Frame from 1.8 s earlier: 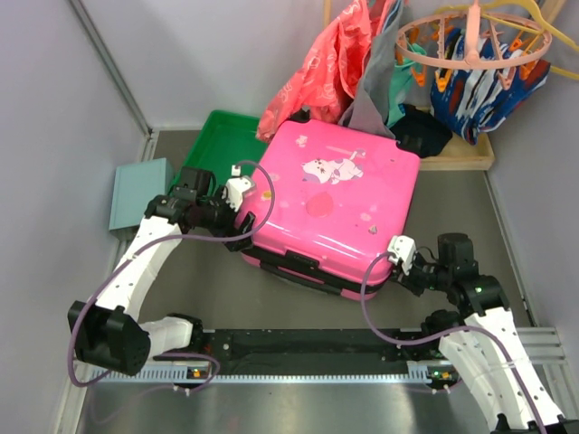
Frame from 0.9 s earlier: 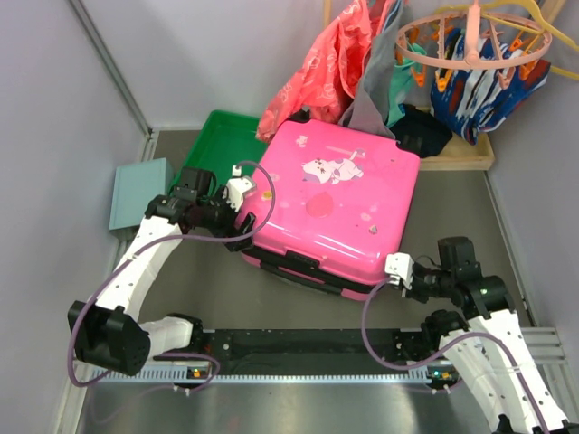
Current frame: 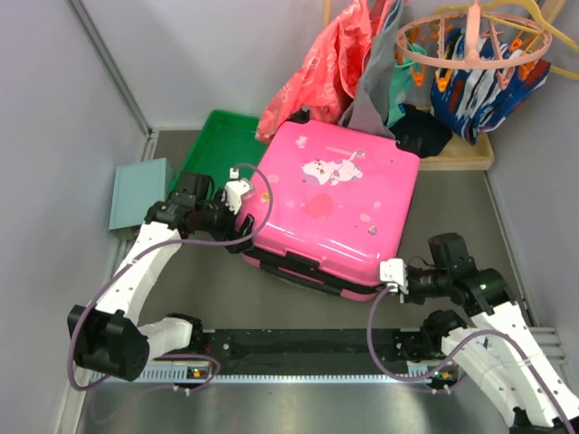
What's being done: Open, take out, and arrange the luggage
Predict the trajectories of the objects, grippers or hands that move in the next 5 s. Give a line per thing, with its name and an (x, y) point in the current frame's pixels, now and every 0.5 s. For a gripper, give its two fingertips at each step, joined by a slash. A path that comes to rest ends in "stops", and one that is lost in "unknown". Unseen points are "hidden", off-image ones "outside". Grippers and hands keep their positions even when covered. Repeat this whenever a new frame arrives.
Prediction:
pink hard-shell suitcase: (327, 209) (327, 210) (319, 210) (311, 209) (304, 207) (304, 207) (305, 208) (309, 209) (313, 209) (316, 213) (317, 214)
robot's left gripper: (237, 226)/(254, 244) (237, 228)/(254, 246) (226, 228)/(245, 245) (218, 225)/(239, 241) (215, 227)/(233, 239) (227, 235)/(245, 249) (246, 248)/(257, 264) (257, 260)/(264, 285) (263, 256)/(273, 271) (275, 273)/(271, 297) (262, 269)/(247, 290)
robot's right gripper: (382, 291)/(382, 291) (368, 298)/(368, 297) (338, 301)/(338, 300) (313, 295)/(313, 295) (291, 289)/(291, 288) (268, 278)/(271, 276) (261, 260)/(269, 254) (309, 225)/(318, 221) (321, 215)/(329, 213) (326, 210)/(336, 208) (334, 216)/(343, 212)

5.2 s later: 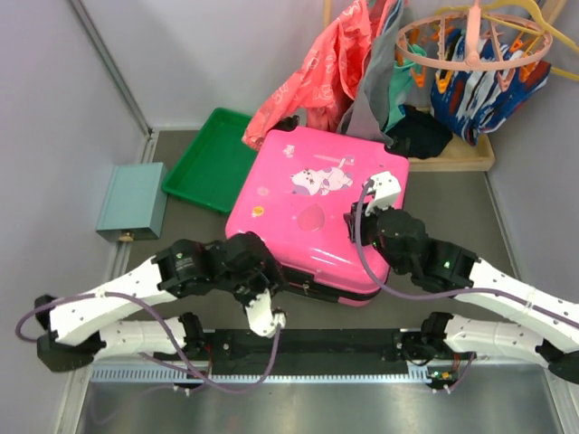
pink hard-shell suitcase: (317, 214) (317, 214) (316, 213) (311, 210) (305, 209) (304, 209) (304, 209) (306, 209) (313, 208) (318, 207) (322, 208)
robot's left gripper: (280, 267)/(262, 285) (316, 294)/(292, 300) (311, 288)/(297, 291) (291, 279)/(291, 279) (259, 266)/(259, 266) (258, 264)/(257, 266) (255, 253)/(260, 268) (233, 243)/(244, 249) (237, 240)/(250, 247) (224, 202)/(240, 210) (221, 208)/(233, 215)
robot's right gripper: (346, 213)/(356, 210) (357, 222)/(367, 218) (356, 223)/(366, 219) (348, 226)/(359, 220) (325, 256)/(331, 242) (301, 299)/(303, 281) (287, 300)/(293, 282) (288, 306)/(294, 288) (289, 284)/(298, 268) (316, 280)/(328, 267) (320, 282)/(333, 274)

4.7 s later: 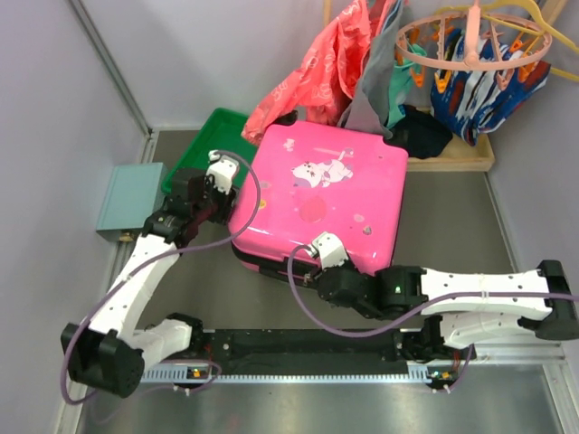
pink hard-shell suitcase: (318, 207) (328, 210) (344, 216) (348, 218) (354, 221) (356, 222) (355, 222) stops
robot's left gripper: (217, 198)/(232, 206) (240, 217)/(249, 224) (256, 226)/(264, 234) (259, 228)/(267, 237) (266, 236)/(273, 245) (268, 238)/(275, 248) (268, 238)/(275, 248) (266, 235)/(273, 244) (265, 232)/(272, 241) stops
robot's right gripper: (324, 282)/(336, 272) (323, 284)/(337, 279) (342, 289)/(353, 287) (344, 293)/(357, 292) (349, 303)/(363, 303) (354, 301)/(370, 302) (355, 300)/(366, 299) (358, 298)/(362, 297) (358, 298)/(362, 297) (349, 298)/(360, 296) (336, 295)/(343, 294)

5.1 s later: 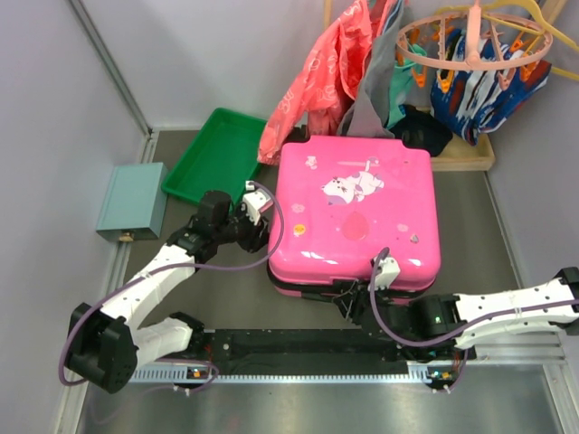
pink hard-shell suitcase: (355, 218) (361, 221) (366, 223) stops
robot's left gripper: (266, 230)/(274, 239) (271, 235)/(279, 244) (276, 240)/(282, 249) (277, 241)/(283, 251) (277, 241)/(283, 251) (277, 241)/(283, 251) (277, 240)/(283, 250) (278, 236)/(284, 246) (276, 233)/(283, 243) (280, 237)/(286, 248) (279, 237)/(286, 248)
robot's right gripper: (335, 295)/(343, 294) (345, 293)/(354, 295) (363, 300)/(376, 302) (371, 300)/(384, 303) (373, 299)/(378, 300) (371, 298)/(377, 299) (371, 298)/(372, 298) (363, 300)/(363, 300) (354, 300)/(355, 299) (317, 301)/(317, 301) (288, 295)/(288, 294)

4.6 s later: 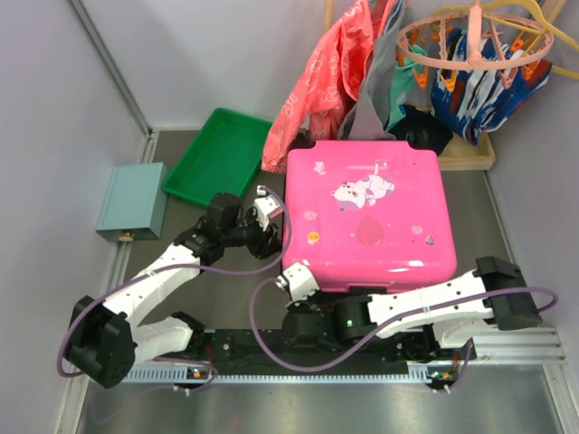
robot's left gripper: (280, 238)/(286, 248) (278, 237)/(286, 247) (270, 231)/(281, 245) (261, 237)/(274, 253) (264, 248)/(271, 264) (266, 267)/(268, 293) (276, 266)/(280, 286) (277, 277)/(278, 282) (275, 279)/(275, 279) stops
robot's right gripper: (303, 301)/(304, 301) (284, 291)/(285, 291) (281, 286)/(281, 286) (266, 280)/(273, 278) (276, 266)/(289, 261) (333, 239)/(352, 234) (354, 231)/(372, 230) (354, 235)/(371, 235) (342, 241)/(360, 239) (345, 266)/(365, 267) (330, 283)/(368, 285)

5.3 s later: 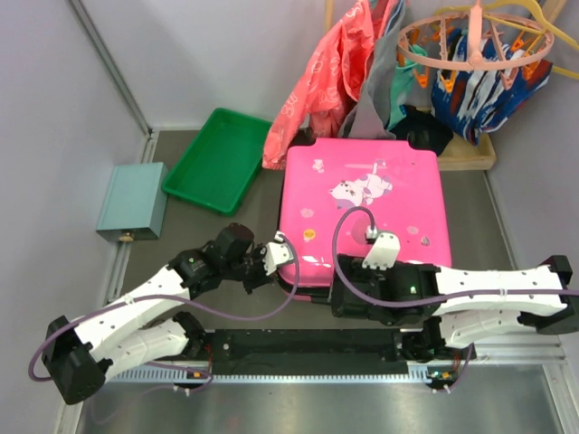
robot's left gripper: (275, 279)/(275, 279) (277, 278)/(277, 278) (277, 278)/(277, 278) (277, 278)/(277, 278) (277, 278)/(277, 278) (275, 276)/(275, 276) (269, 265)/(269, 265) (269, 224)/(269, 224) (284, 176)/(284, 176) stops
robot's right gripper: (333, 282)/(371, 286) (350, 274)/(381, 280) (351, 288)/(389, 290) (352, 289)/(390, 287) (347, 285)/(385, 287) (342, 277)/(376, 283) (345, 276)/(376, 281) (345, 272)/(375, 280) (355, 276)/(384, 282) (369, 279)/(385, 273) (299, 266)/(315, 247)

